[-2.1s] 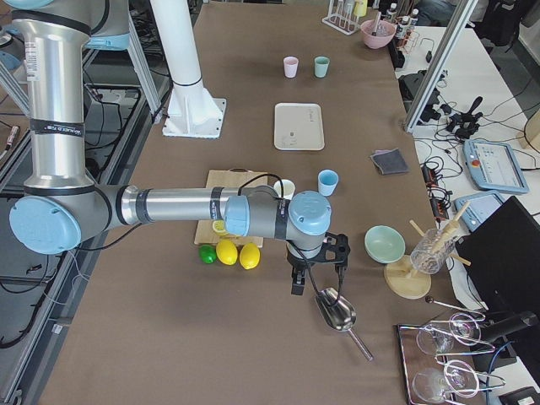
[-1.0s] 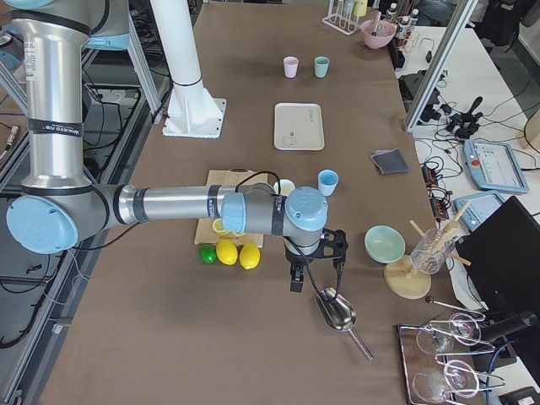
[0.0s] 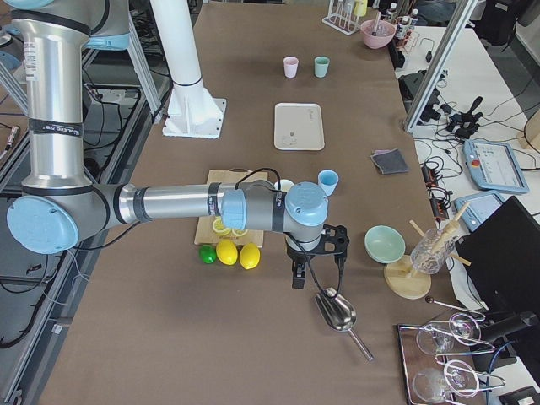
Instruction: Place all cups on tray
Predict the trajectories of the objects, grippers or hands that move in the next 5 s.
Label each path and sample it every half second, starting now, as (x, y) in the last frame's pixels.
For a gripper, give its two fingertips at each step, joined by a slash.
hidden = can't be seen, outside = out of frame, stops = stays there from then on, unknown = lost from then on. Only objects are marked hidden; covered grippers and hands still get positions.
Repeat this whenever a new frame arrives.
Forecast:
robot's left gripper: outside outside outside outside outside outside outside (314, 9)/(315, 14) stops
robot's right gripper: (300, 251)/(298, 281) (304, 247)/(303, 277) (301, 243)/(301, 273) (304, 234)/(305, 264) (306, 232)/(308, 261) (308, 229)/(307, 259) (310, 226)/(310, 255) (314, 204)/(313, 229) (310, 182)/(307, 203) (300, 179)/(298, 199) (288, 186)/(286, 206)

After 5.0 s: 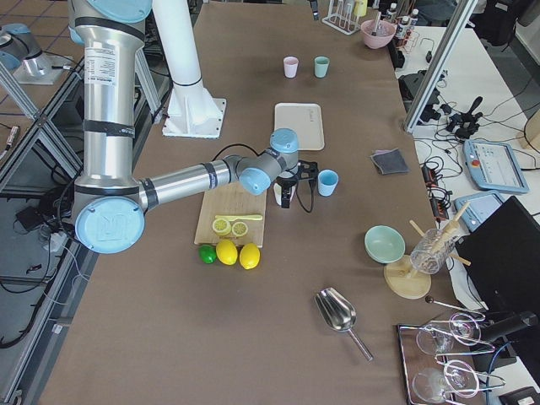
white cup: (284, 192) (284, 192) (286, 187) (293, 168) (298, 153) (302, 139) (302, 133) (301, 127) (296, 126) (290, 127) (290, 128)
pink cup: (290, 67) (290, 67) (290, 67) (290, 67) (290, 67) (290, 67) (290, 67) (290, 67) (297, 70) (305, 74) hidden
robot's left gripper: (314, 12)/(315, 17) (314, 12)/(315, 17) (315, 12)/(315, 18) (313, 21)/(314, 25) (300, 41)/(301, 46) (290, 49)/(290, 55) (288, 55)/(288, 60) (289, 60)/(289, 60) (298, 65)/(298, 65) (305, 68)/(305, 68) (302, 75)/(302, 75)
robot's right gripper: (288, 186)/(286, 206) (283, 190)/(282, 207) (284, 194)/(284, 194) (294, 174)/(294, 175) (298, 152)/(298, 152) (301, 141)/(301, 142) (304, 133)/(303, 133) (301, 128)/(301, 129) (298, 130)/(298, 131) (287, 131)/(287, 132) (291, 130)/(291, 131)

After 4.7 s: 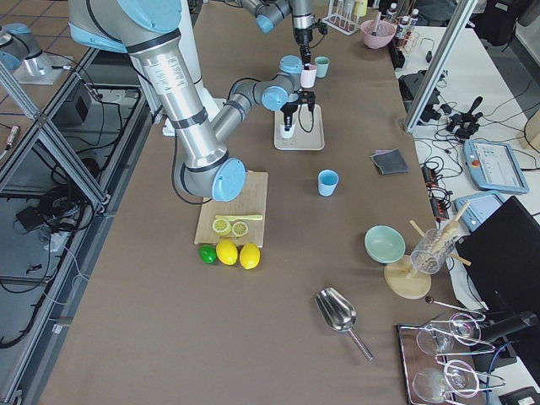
blue cup: (327, 182) (327, 182) (327, 182) (327, 182) (327, 182) (327, 182) (328, 177) (328, 171) (329, 165) (329, 152) (330, 140)
pink cup: (308, 76) hidden hidden hidden hidden (287, 105) (287, 105) (287, 105) (287, 105) hidden hidden
robot's left gripper: (305, 69)/(305, 70) (297, 80)/(297, 81) (285, 92)/(285, 92) (280, 98)/(280, 98) (284, 98)/(284, 98) (285, 93)/(286, 99) (287, 87)/(289, 96) (297, 79)/(299, 88) (318, 56)/(318, 65) (330, 44)/(327, 54) (331, 45)/(328, 54)
robot's right gripper: (287, 130)/(287, 130) (294, 131)/(294, 132) (301, 116)/(300, 126) (317, 118)/(314, 136) (330, 137)/(328, 155) (333, 162)/(333, 180) (327, 178)/(327, 195) (324, 185)/(324, 189) (328, 170)/(328, 171) (333, 148)/(333, 149) (330, 137)/(330, 137)

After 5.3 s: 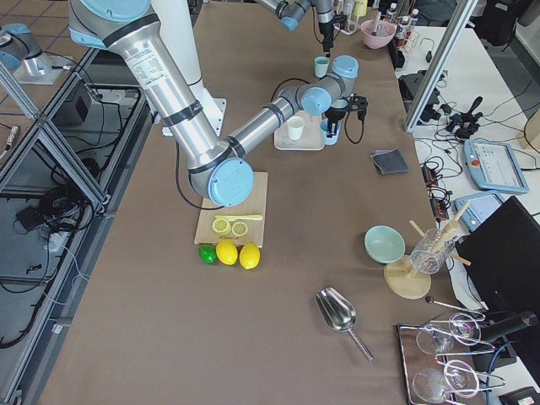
blue cup: (330, 132) (326, 130) (322, 128) (317, 130) stops
green cup: (321, 67) (321, 67) (321, 67) (324, 64) (325, 63) (321, 70) (318, 77) (312, 91) (307, 105) stops
robot's left gripper: (329, 45)/(326, 55) (325, 50)/(323, 58) (320, 59)/(320, 60) (321, 58)/(321, 59) (326, 52)/(326, 52) (324, 58)/(324, 59) (310, 80)/(310, 80) (306, 89)/(306, 90) (306, 94)/(306, 95) (307, 93)/(308, 99) (314, 77)/(315, 86)
robot's right gripper: (328, 135)/(328, 136) (324, 135)/(324, 135) (321, 131)/(321, 132) (315, 132)/(315, 133) (314, 135)/(314, 136) (320, 123)/(320, 133) (336, 118)/(335, 135) (349, 129)/(349, 147) (353, 139)/(356, 159) (360, 152)/(362, 172) (358, 176)/(360, 197)

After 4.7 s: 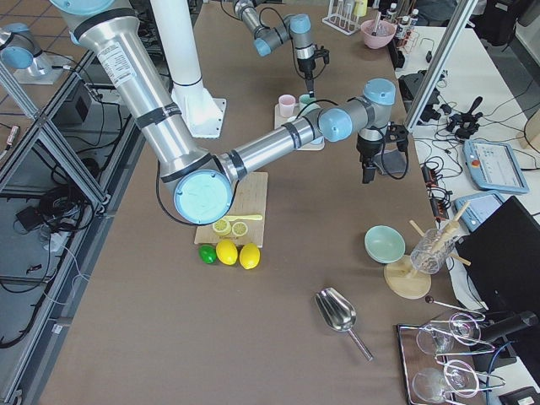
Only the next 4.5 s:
robot's left gripper: (310, 89)/(310, 96) (319, 67)/(320, 76) (333, 32)/(332, 42) (333, 2)/(331, 11) outside outside stops
robot's right gripper: (362, 161)/(365, 181) (349, 189)/(350, 211) (333, 215)/(331, 241) (298, 247)/(298, 276) (286, 260)/(285, 289) (287, 261)/(287, 290) (289, 259)/(289, 288) (290, 258)/(290, 288) (292, 258)/(292, 288) (294, 256)/(295, 286)

